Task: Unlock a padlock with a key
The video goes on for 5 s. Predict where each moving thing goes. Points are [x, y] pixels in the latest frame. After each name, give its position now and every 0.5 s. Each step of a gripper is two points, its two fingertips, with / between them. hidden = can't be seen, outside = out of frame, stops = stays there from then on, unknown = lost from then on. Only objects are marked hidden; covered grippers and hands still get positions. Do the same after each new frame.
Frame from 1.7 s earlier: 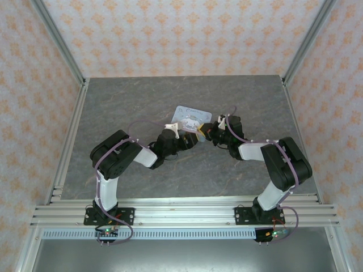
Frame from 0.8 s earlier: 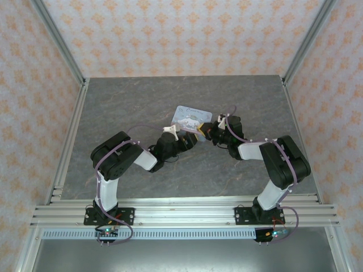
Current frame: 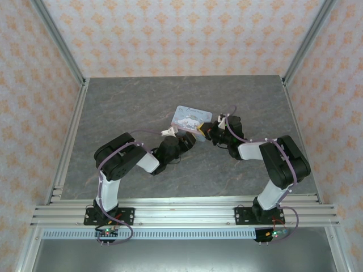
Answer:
small silver key: [197, 129] [197, 129] [197, 129] [198, 129] [198, 132] [198, 141] [198, 145] [199, 142] [200, 139] [200, 136] [199, 136]
robot's right gripper: [196, 129]/[196, 129] [197, 128]/[197, 128] [197, 128]/[197, 129] [197, 128]/[197, 128] [199, 127]/[199, 127] [197, 145]/[197, 145] [199, 147]/[199, 147] [199, 144]/[199, 144] [199, 142]/[199, 142] [199, 138]/[199, 138] [198, 139]/[198, 139]

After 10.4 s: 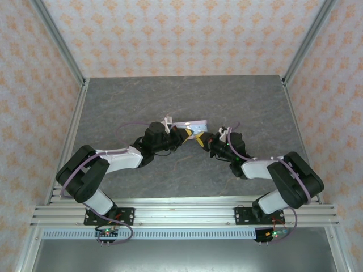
small silver key: [195, 135] [195, 135] [194, 134] [193, 135] [192, 137] [191, 139] [189, 140] [189, 141] [193, 142] stops
robot's left gripper: [193, 136]/[193, 136] [193, 136]/[193, 136] [192, 134]/[192, 134] [191, 137]/[191, 137] [190, 138]/[190, 138] [189, 139]/[189, 139] [187, 138]/[187, 138] [187, 140]/[187, 140] stops
robot's right gripper: [194, 138]/[194, 138] [195, 138]/[195, 138] [193, 136]/[193, 136] [194, 139]/[194, 139] [192, 140]/[192, 140] [191, 141]/[191, 141] [185, 143]/[185, 143] [188, 144]/[188, 144] [193, 145]/[193, 145] [192, 150]/[192, 150] [191, 150]/[191, 150]

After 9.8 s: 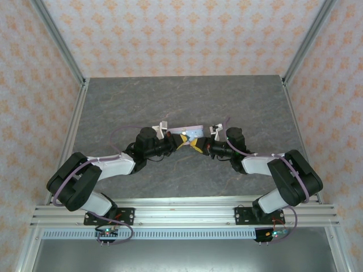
light blue cartoon tin box: [185, 135] [185, 135] [185, 135] [185, 135] [184, 134] [183, 133] [182, 132] stops
small silver key: [189, 142] [189, 141] [189, 141] [189, 140] [189, 139] [188, 138] [188, 136] [187, 135] stops
robot's right gripper: [190, 146]/[190, 146] [190, 145]/[190, 145] [190, 144]/[190, 144] [190, 143]/[190, 143] [190, 142]/[190, 142] [188, 140]/[188, 140] [189, 139]/[189, 139] [188, 139]/[188, 139] [188, 138]/[188, 138] [187, 137]/[187, 137] [186, 135]/[186, 135]

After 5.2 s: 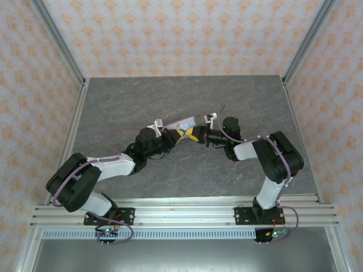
light blue cartoon tin box: [180, 130] [176, 129] [172, 129] [170, 131] [170, 131] [168, 131] [171, 127] [178, 123] [178, 123] [175, 123] [172, 122]
small blue padlock: [183, 132] [182, 133] [181, 134] [181, 142] [180, 145] [179, 145] [177, 143] [178, 139] [178, 139] [176, 139] [174, 140]
small silver key: [185, 133] [185, 133] [185, 132] [183, 144] [181, 149] [180, 148] [178, 146] [177, 143] [176, 143] [175, 144] [174, 144]
robot's left gripper: [185, 136]/[185, 136] [185, 137]/[185, 137] [188, 147]/[188, 147] [184, 152]/[184, 152] [172, 146]/[175, 145] [156, 149]/[167, 143] [159, 138]/[169, 129] [160, 126]/[170, 117] [157, 126]/[167, 118] [156, 138]/[166, 128] [157, 139]/[167, 130]
robot's right gripper: [186, 135]/[186, 135] [185, 134]/[185, 134] [184, 132]/[184, 132] [185, 134]/[185, 134] [186, 142]/[189, 147] [178, 142]/[184, 144] [168, 141]/[174, 142] [176, 143]/[182, 143] [178, 142]/[184, 143] [175, 139]/[180, 140] [171, 141]/[176, 141]

